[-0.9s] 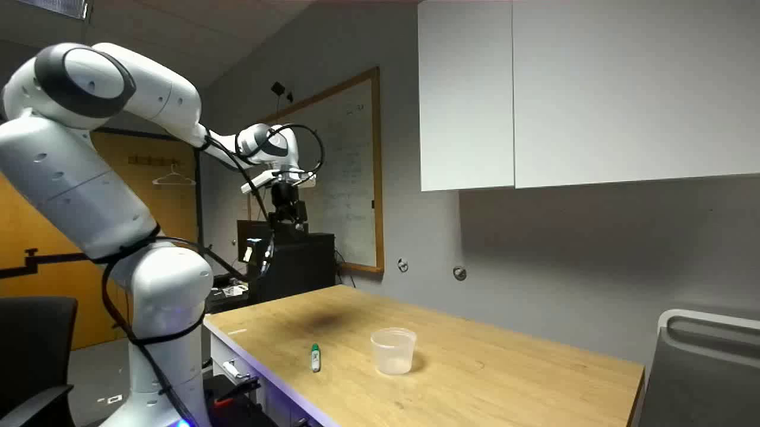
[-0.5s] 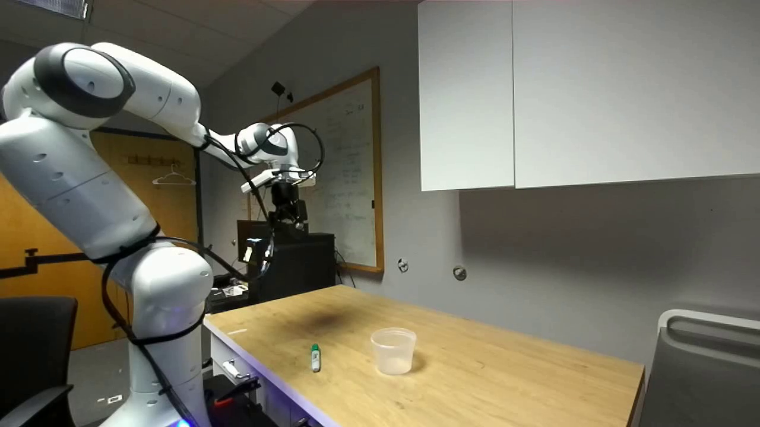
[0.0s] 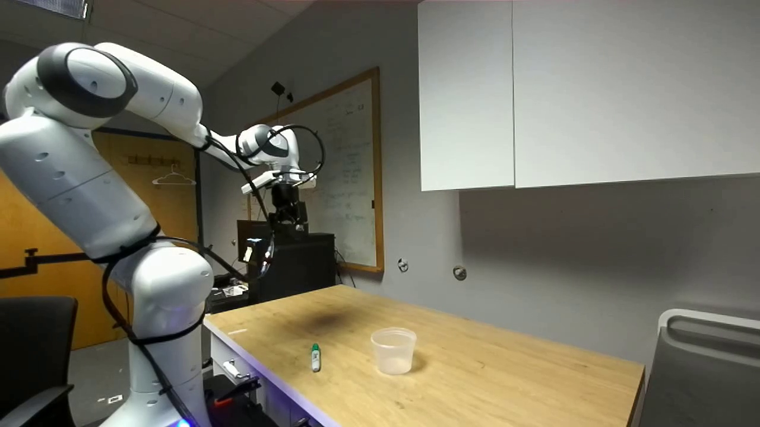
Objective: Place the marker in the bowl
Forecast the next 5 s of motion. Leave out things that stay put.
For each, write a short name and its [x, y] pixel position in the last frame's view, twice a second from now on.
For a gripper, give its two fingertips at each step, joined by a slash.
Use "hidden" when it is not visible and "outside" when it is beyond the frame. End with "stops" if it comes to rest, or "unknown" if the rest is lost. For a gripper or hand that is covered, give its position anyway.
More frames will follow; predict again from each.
green-capped white marker: [316, 358] [316, 358] [316, 358] [316, 358] [316, 358] [316, 358] [316, 358] [317, 358] [320, 355] [322, 333] [326, 298]
gripper: [298, 238]/[280, 244] [312, 251]/[291, 254] [325, 282]/[299, 280] [327, 307]/[299, 303] [327, 328]/[297, 324] [329, 346]/[298, 342] [331, 353]/[299, 348] [328, 355]/[310, 353] [327, 354]/[318, 353] [331, 338]/[323, 337] [335, 292]/[329, 291]

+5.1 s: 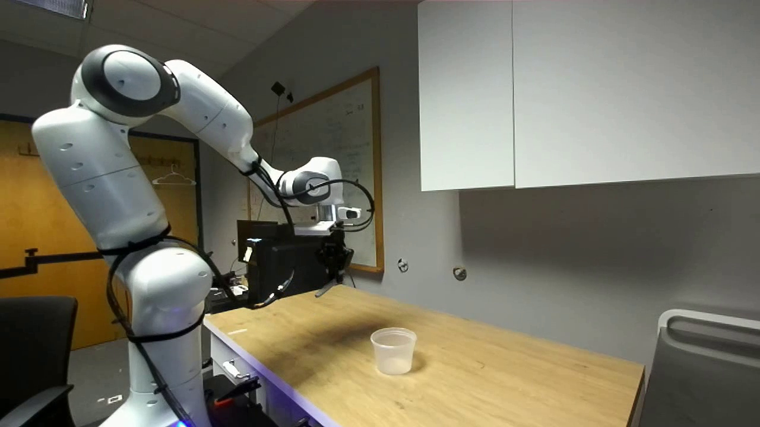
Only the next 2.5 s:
green-capped white marker: [327, 287] [351, 271] [373, 279] [384, 295] [393, 312] [402, 329]
gripper: [340, 281]/[333, 280] [366, 262]/[360, 261] [388, 269]/[382, 268] [409, 286]/[402, 284] [414, 306]/[408, 303] [418, 323]/[412, 320]

